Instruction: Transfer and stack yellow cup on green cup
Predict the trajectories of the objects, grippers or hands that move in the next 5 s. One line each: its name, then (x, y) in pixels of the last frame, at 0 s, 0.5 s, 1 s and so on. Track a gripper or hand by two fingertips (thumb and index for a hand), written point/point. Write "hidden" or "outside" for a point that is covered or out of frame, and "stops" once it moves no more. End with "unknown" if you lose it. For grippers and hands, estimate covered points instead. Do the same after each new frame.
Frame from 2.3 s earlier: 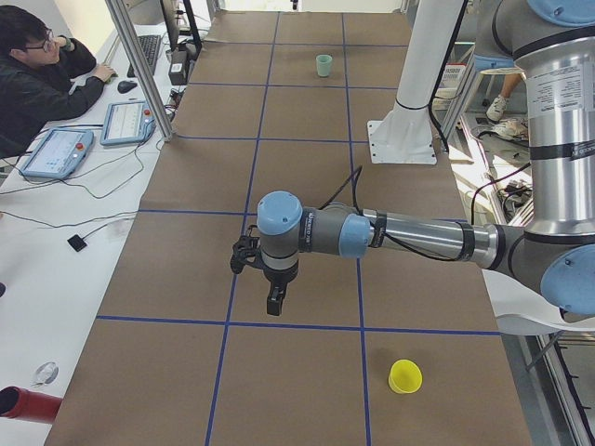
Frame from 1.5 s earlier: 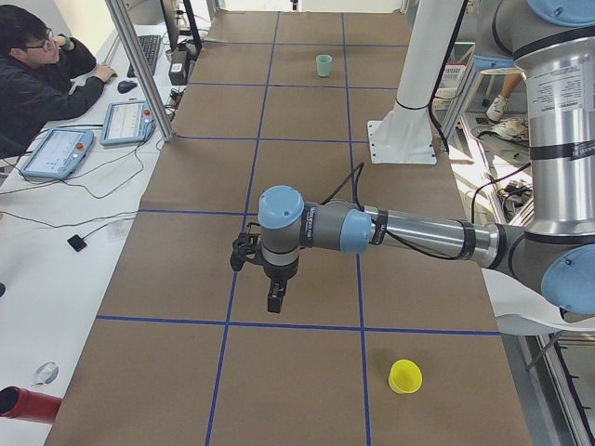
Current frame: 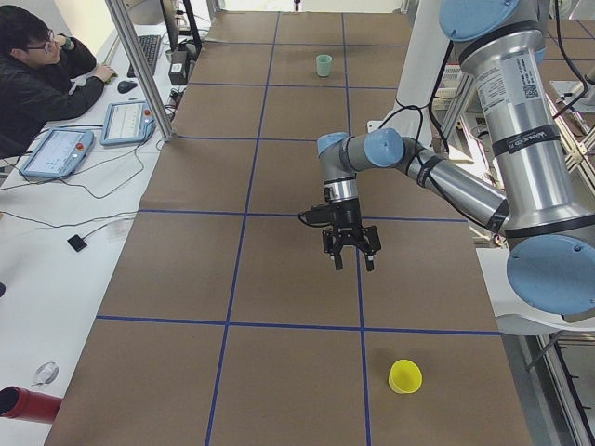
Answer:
yellow cup: (405, 376) (405, 376) (405, 376) (405, 376) (405, 376) (405, 376) (405, 380) (405, 385) (387, 383) (323, 366) (260, 349)
robot's left gripper: (369, 272)/(341, 271) (397, 300)/(365, 308) (406, 332)/(375, 340) (414, 347)/(385, 358) (418, 356)/(388, 368) (420, 365)/(390, 377) (422, 383)/(390, 395) (420, 394)/(397, 403) (424, 403)/(399, 411) (378, 405)/(351, 409) (282, 375)/(259, 372)

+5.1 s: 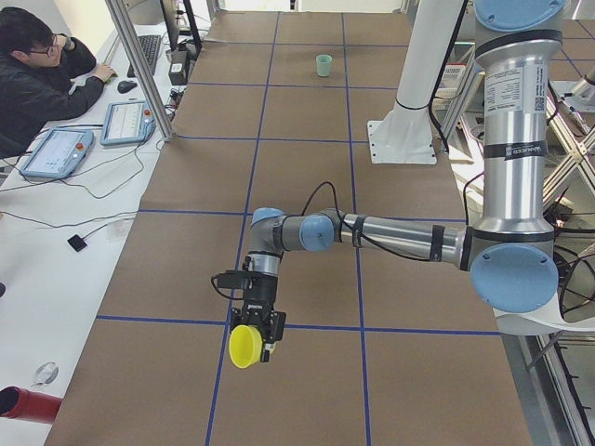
yellow cup: (247, 346) (216, 269) (189, 196) (215, 162) (240, 138) (261, 132) (272, 130) (283, 129) (290, 127) (297, 125) (304, 122)
robot's left gripper: (265, 364)/(244, 360) (205, 291)/(193, 279) (190, 215)/(186, 197) (208, 168)/(214, 151) (239, 145)/(251, 131) (257, 140)/(268, 127) (263, 132)/(275, 120) (277, 137)/(290, 127) (286, 144)/(299, 135) (295, 138)/(309, 129) (297, 128)/(311, 120)
robot's right gripper: (291, 13)/(291, 6) (288, 15)/(287, 8) (286, 17)/(285, 10) (284, 22)/(282, 15) (284, 34)/(281, 28) (283, 48)/(281, 43) (283, 65)/(281, 62) (284, 74)/(280, 71) (283, 77)/(280, 74) (291, 91)/(288, 88) (294, 100)/(290, 98)

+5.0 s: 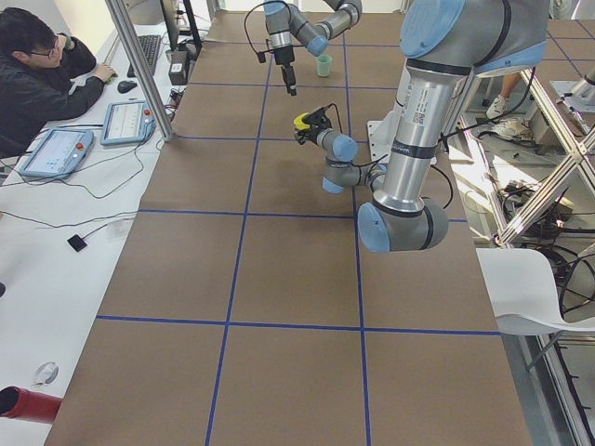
yellow cup: (304, 123) (305, 121) (306, 119) (307, 117) (306, 116) (306, 116) (306, 115) (306, 115) (306, 114) (306, 113) (294, 106)
robot's left gripper: (297, 129)/(310, 121) (300, 127)/(313, 118) (301, 123)/(314, 115) (301, 122)/(314, 114) (300, 121)/(313, 113) (300, 120)/(313, 112) stops
robot's right gripper: (294, 100)/(290, 97) (290, 106)/(287, 103) (296, 111)/(293, 108) (301, 115)/(298, 112) (308, 119)/(304, 116) (309, 119)/(306, 116) (309, 118)/(307, 117) (309, 118)/(309, 117) (310, 117)/(309, 116) (310, 116)/(309, 115) (303, 111)/(303, 111)

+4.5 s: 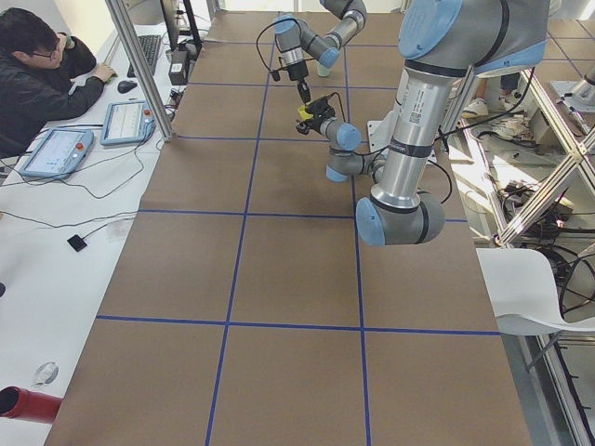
yellow cup: (306, 113) (293, 105) (280, 97) (271, 77) (263, 53) (264, 37) (283, 40) (302, 43) (317, 46) (320, 48) (322, 52)
human hand on the left: (58, 41)/(55, 36) (58, 41)/(55, 36) (58, 41)/(55, 36) (58, 41)/(55, 36) (58, 40)/(55, 36) (58, 40)/(55, 35) outside outside outside (28, 35)/(37, 31) (29, 37)/(38, 32)
robot's left gripper: (298, 120)/(316, 108) (298, 120)/(316, 108) (298, 122)/(316, 110) (294, 131)/(310, 118) (258, 176)/(272, 159) (250, 211)/(263, 192) (253, 245)/(267, 223) (253, 251)/(267, 228) stops
robot's right gripper: (310, 115)/(309, 115) (302, 110)/(302, 110) (282, 99)/(282, 99) (259, 73)/(259, 73) (248, 43)/(248, 43) (265, 33)/(265, 33) (291, 35)/(291, 35) (307, 41)/(306, 40) (315, 46)/(314, 45) (317, 47)/(317, 47) (318, 49)/(318, 48)

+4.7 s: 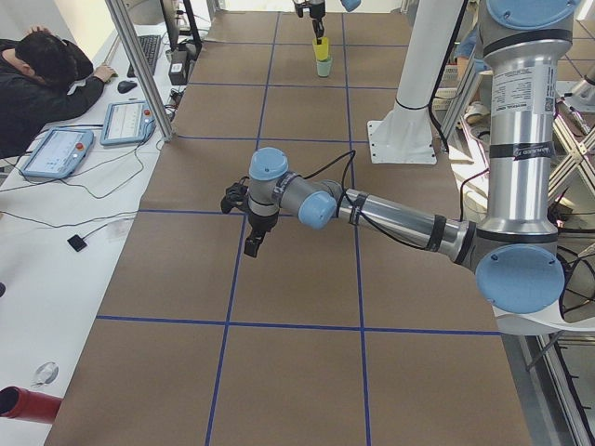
yellow cup: (321, 49) (322, 54) (323, 58) stops
human hand on the left: (28, 35)/(37, 31) (30, 37)/(39, 33) (31, 39)/(40, 35) (33, 41)/(42, 37) (33, 43)/(45, 41) stops
robot's left gripper: (253, 255)/(267, 232) (253, 255)/(267, 232) (253, 254)/(266, 231) (253, 256)/(266, 233) (241, 295)/(258, 269) (238, 345)/(257, 314) (246, 360)/(261, 326) (246, 358)/(261, 324) (246, 345)/(258, 311) (245, 337)/(254, 302) (245, 336)/(254, 302)
robot's right gripper: (318, 48)/(318, 47) (318, 49)/(318, 49) (319, 50)/(318, 50) (319, 51)/(317, 48) (314, 45)/(310, 37) (303, 33)/(299, 25) (300, 21)/(299, 13) (296, 11)/(296, 4) (295, 4)/outside stops

